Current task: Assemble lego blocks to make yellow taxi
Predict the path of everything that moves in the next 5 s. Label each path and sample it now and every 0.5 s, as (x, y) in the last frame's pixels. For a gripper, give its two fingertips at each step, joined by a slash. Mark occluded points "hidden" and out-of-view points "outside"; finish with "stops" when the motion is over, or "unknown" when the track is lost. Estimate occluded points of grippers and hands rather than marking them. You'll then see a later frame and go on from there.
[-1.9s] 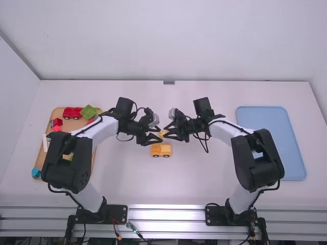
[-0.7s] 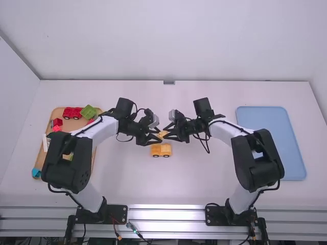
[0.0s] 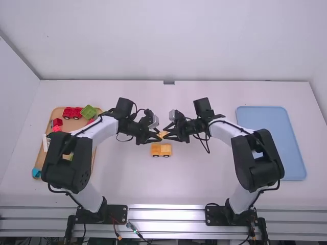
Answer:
small yellow lego block: (162, 135) (154, 141) (139, 139) (138, 131) hidden (133, 145) hidden hidden hidden (136, 145) (136, 145)
robot's left gripper: (161, 134)/(162, 139) (151, 141)/(152, 145) (134, 139)/(136, 144) (133, 130)/(138, 133) (133, 136)/(139, 135) (131, 149)/(134, 144) (134, 150)/(135, 144) (137, 150)/(137, 144) (138, 156)/(141, 137) (134, 145)/(144, 127) (118, 104)/(137, 103)
robot's right gripper: (163, 137)/(163, 131) (165, 139)/(166, 122) (168, 135)/(171, 118) (168, 128)/(174, 112) (170, 124)/(177, 109) stops

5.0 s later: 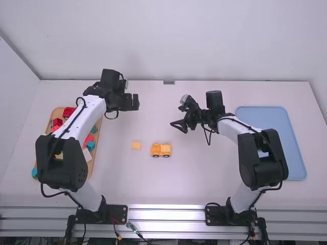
robot's left gripper: (119, 106)/(139, 104) (124, 101)/(136, 114) (135, 115)/(138, 135) (137, 121)/(140, 139) (133, 121)/(139, 136) (137, 128)/(136, 146) (139, 133)/(137, 152) (140, 140)/(138, 154) (139, 142)/(138, 152) stops
robot's right gripper: (171, 124)/(178, 108) (171, 123)/(179, 108) (168, 128)/(173, 111) (163, 128)/(167, 111) (164, 127)/(168, 109) (163, 127)/(168, 110) (163, 128)/(167, 111) (162, 129)/(166, 112) (162, 129)/(166, 112) (162, 129)/(166, 112) (163, 132)/(166, 115)

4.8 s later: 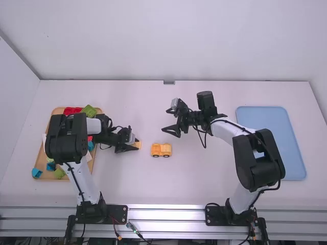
small yellow lego block: (136, 145) (136, 145) (136, 145) (139, 142) (146, 140) (157, 146) (158, 147) (160, 147) (163, 148) stops
yellow lego car base with wheels: (161, 150) (161, 150) (161, 150) (161, 150) (161, 150) (163, 150) (167, 150) stops
robot's left gripper: (139, 142)/(138, 149) (139, 141)/(139, 150) (140, 143)/(140, 149) (142, 139)/(141, 145) (149, 136)/(148, 141) (161, 144)/(160, 150) (161, 145)/(161, 151) (162, 144)/(162, 150) (166, 144)/(165, 150) stops
robot's right gripper: (162, 129)/(166, 112) (163, 135)/(165, 117) (164, 141)/(166, 121) (169, 151)/(172, 132) (165, 156)/(166, 138) (164, 158)/(165, 139) (166, 159)/(168, 142) (167, 156)/(168, 145) stops

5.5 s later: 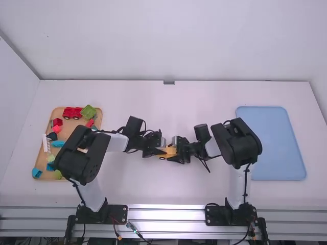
robot's left gripper: (166, 147)/(166, 153) (166, 148)/(166, 153) (166, 145)/(166, 155) (165, 141)/(166, 154) (164, 145)/(164, 145) (163, 150)/(163, 150) (165, 149)/(165, 149) (165, 149)/(165, 149) (159, 139)/(160, 143) (141, 115)/(153, 132) (119, 113)/(139, 120)
robot's right gripper: (167, 159)/(167, 147) (167, 158)/(167, 147) (167, 157)/(167, 146) (167, 157)/(167, 146) (167, 157)/(167, 146) (167, 157)/(167, 146) (167, 157)/(167, 146) (167, 157)/(167, 145) (166, 156)/(166, 145) (166, 157)/(167, 141) (174, 155)/(178, 137)

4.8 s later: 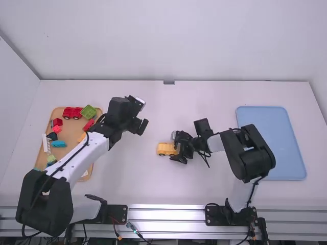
robot's left gripper: (128, 110)/(146, 121) (90, 117)/(113, 117) (70, 125)/(90, 128) (70, 129)/(85, 134) (73, 134)/(86, 139) (73, 136)/(85, 141) (74, 135)/(86, 140) (73, 134)/(83, 139) (71, 139)/(83, 142) (71, 134)/(84, 138) (74, 135)/(85, 138)
robot's right gripper: (170, 158)/(173, 140) (178, 149)/(183, 130) (178, 145)/(184, 126) stops

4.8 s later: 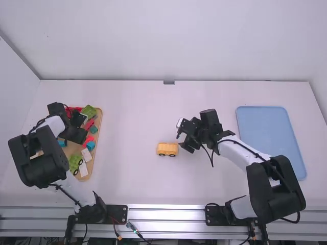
robot's left gripper: (73, 135)/(85, 139) (75, 134)/(85, 138) (73, 134)/(83, 138) (75, 135)/(83, 138) (76, 135)/(84, 138) (77, 136)/(83, 138) (78, 136)/(82, 138) (77, 137)/(81, 138) (71, 128)/(75, 129) (98, 111)/(102, 113) (134, 122)/(136, 126)
robot's right gripper: (179, 143)/(187, 125) (179, 143)/(187, 125) (179, 143)/(187, 125) (179, 143)/(187, 125) (179, 143)/(186, 125) (179, 143)/(187, 125) (179, 143)/(187, 125) (178, 141)/(187, 123) (171, 130)/(182, 113) (165, 118)/(176, 103) (164, 119)/(168, 111)

